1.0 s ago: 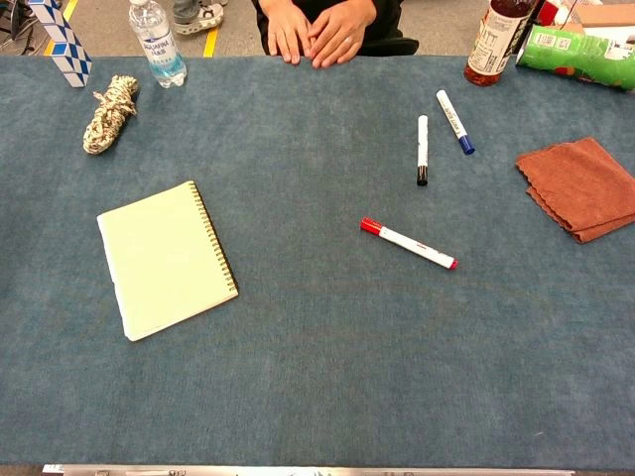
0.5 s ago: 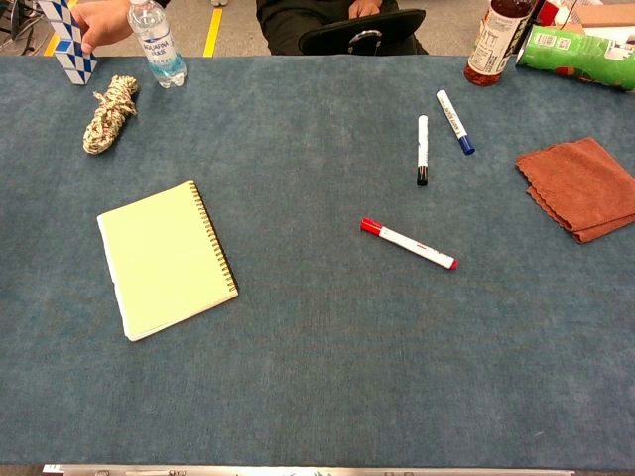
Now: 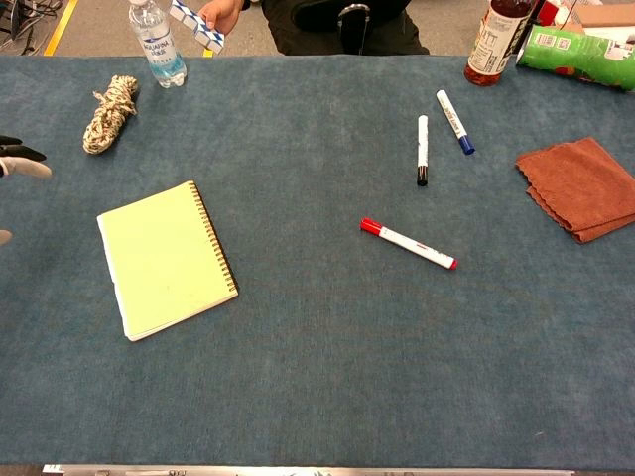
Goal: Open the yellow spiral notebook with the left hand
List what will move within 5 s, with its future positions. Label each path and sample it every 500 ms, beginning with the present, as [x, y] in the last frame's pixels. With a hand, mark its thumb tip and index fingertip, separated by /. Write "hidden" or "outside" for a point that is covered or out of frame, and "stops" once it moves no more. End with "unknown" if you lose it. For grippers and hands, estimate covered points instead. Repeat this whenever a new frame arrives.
yellow spiral notebook: [167, 260] [167, 260] [167, 260] [167, 260] [167, 260] [175, 259] [201, 256] [212, 258] [153, 261] [131, 266] [150, 271]
blue and white twist puzzle: [195, 25] [207, 9] hidden [340, 1] hidden [336, 2] hidden hidden hidden hidden hidden
left robot hand: [10, 235]/[51, 174] [80, 261]/[125, 210] [92, 259]/[134, 211] [97, 260]/[139, 214] [105, 259]/[146, 213] [117, 258]/[158, 219] [142, 257]/[168, 238] [153, 243]/[170, 242] [103, 216]/[117, 223] [122, 201]/[131, 212] [182, 201]/[190, 220]
human hand on the left: [210, 28]/[199, 18] [221, 11]/[214, 6] outside outside outside outside outside outside outside outside outside

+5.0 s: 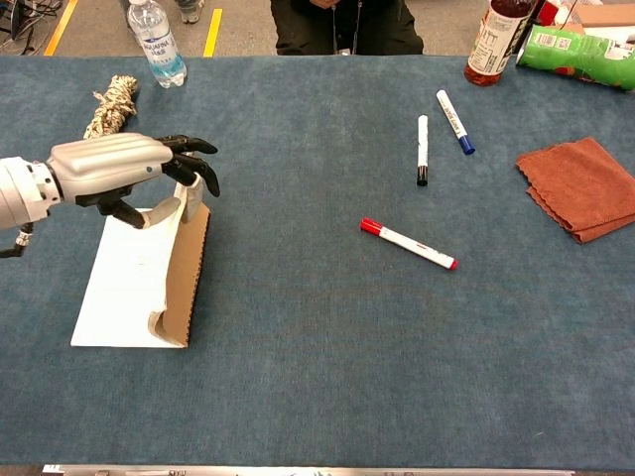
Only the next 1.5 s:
yellow spiral notebook: [149, 271] [166, 274] [181, 284] [188, 289]
left robot hand: [180, 201]/[188, 220] [216, 200]/[229, 216] [246, 225]/[279, 195] [206, 209]/[244, 149]

